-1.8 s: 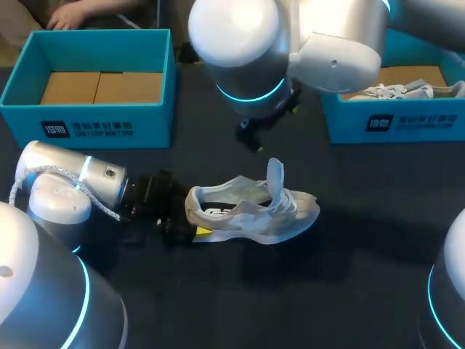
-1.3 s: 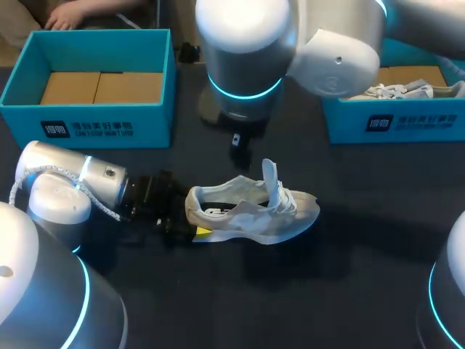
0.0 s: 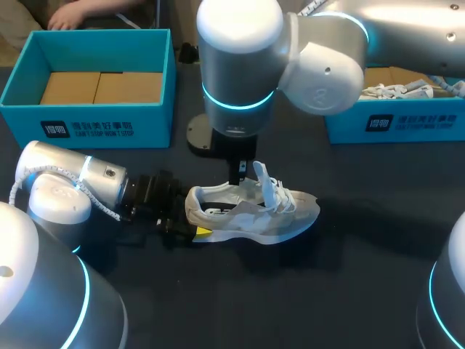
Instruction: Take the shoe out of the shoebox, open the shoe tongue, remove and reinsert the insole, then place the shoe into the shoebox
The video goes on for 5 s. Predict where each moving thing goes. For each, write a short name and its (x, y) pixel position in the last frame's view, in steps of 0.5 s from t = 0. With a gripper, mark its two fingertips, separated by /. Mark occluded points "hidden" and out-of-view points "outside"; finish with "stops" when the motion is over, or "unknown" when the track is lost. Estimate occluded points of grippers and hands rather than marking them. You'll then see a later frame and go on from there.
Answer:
black insole with white logo: (251, 220) (251, 220) (251, 220) (251, 220) (251, 220) (251, 219) (251, 219) (251, 219) (252, 217) (252, 214) (251, 210)
robot's right gripper: (238, 178)/(238, 178) (243, 182)/(243, 182) (236, 191)/(236, 191) (235, 202)/(235, 202) (242, 208)/(242, 208) (240, 211)/(240, 200) (233, 219)/(233, 206) (234, 219)/(234, 218) (239, 211)/(239, 211) (242, 201)/(242, 201) (242, 194)/(242, 194)

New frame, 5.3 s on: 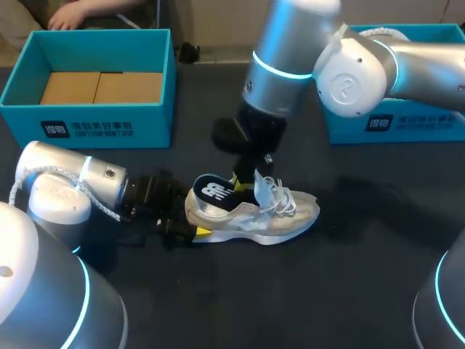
black insole with white logo: (249, 207) (236, 202) (231, 201) stops
robot's right gripper: (238, 190)/(238, 190) (221, 185)/(221, 185) (221, 193)/(216, 185) (228, 194)/(213, 174) (224, 191)/(215, 175) (228, 191)/(220, 181) (227, 196)/(217, 189) (220, 202)/(213, 197) (216, 202)/(211, 200) (213, 200)/(208, 199) (211, 199)/(209, 199)

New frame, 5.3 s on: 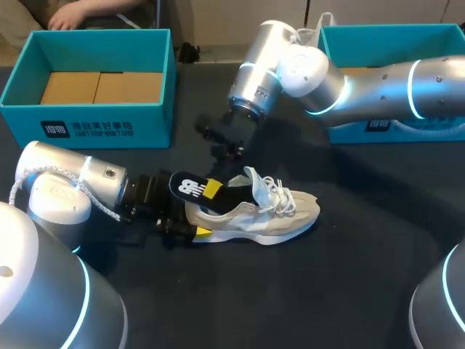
black insole with white logo: (230, 200) (225, 186) (221, 171) (217, 157) (206, 128) (209, 101) (223, 88) (238, 83) (254, 79) (275, 65) (280, 67)
robot's right gripper: (207, 198)/(206, 198) (193, 167)/(193, 167) (194, 140)/(194, 140) (195, 140)/(195, 140) (185, 115)/(185, 115) (194, 82)/(194, 82) (200, 68)/(200, 68) (207, 58)/(206, 58) (242, 54)/(241, 54) (263, 35)/(263, 35) (265, 31)/(265, 32)

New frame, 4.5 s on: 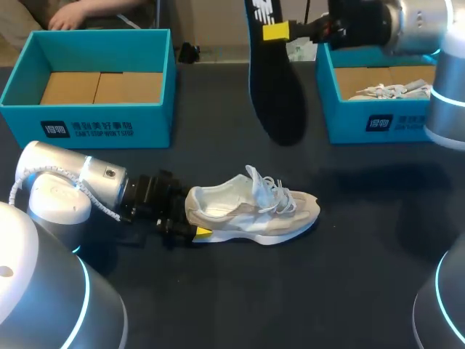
black insole with white logo: (275, 65) (280, 67) (279, 80) (280, 98) (277, 105) stops
robot's left gripper: (214, 206)/(211, 232) (214, 206)/(211, 232) (214, 206)/(211, 232) (214, 206)/(211, 232) (214, 206)/(211, 232) (214, 206)/(211, 232) (209, 202)/(205, 231) (206, 199)/(203, 228) (203, 197)/(200, 227) (202, 193)/(200, 224) (203, 191)/(200, 221)
robot's right gripper: (263, 35)/(263, 35) (265, 31)/(265, 32) (263, 45)/(263, 46) (265, 66)/(265, 66) (262, 73)/(262, 73) stops

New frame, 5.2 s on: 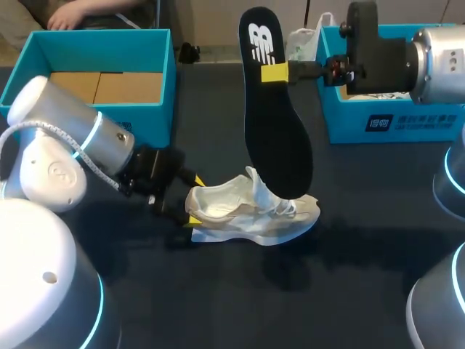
robot's left gripper: (202, 192)/(199, 223) (199, 186)/(196, 216) (199, 183)/(194, 211) (200, 181)/(195, 210) (199, 184)/(195, 213) (200, 184)/(196, 214) (207, 174)/(205, 204) (224, 168)/(225, 195) (238, 178)/(239, 197) (243, 190)/(243, 202) (244, 197)/(244, 198)

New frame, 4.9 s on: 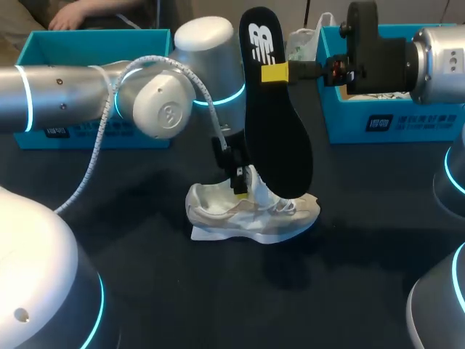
beige and white sneaker: (252, 211) (247, 201) (243, 195) (241, 190) (245, 193) (250, 198) (255, 203) stops
black insole with white logo: (276, 108) (276, 108) (276, 108) (276, 108) (276, 108) (276, 108) (276, 108) (276, 108) (276, 108) (277, 105) (307, 102)
robot's left gripper: (244, 197)/(244, 198) (243, 188)/(243, 189) (245, 180)/(244, 181) (244, 181)/(243, 182) (256, 171)/(255, 171) (262, 184)/(261, 184) (265, 196)/(263, 196) (269, 205)/(265, 204) (293, 184)/(263, 182) (307, 146)/(268, 152) (300, 113)/(260, 126)
robot's right gripper: (262, 76)/(262, 76) (262, 76)/(262, 76) (262, 76)/(262, 76) (262, 76)/(262, 76) (262, 76)/(262, 76) (262, 76)/(262, 76) (262, 76)/(262, 76) (262, 76)/(262, 76) (262, 76)/(262, 76) (264, 71)/(264, 71) (300, 56)/(300, 57)

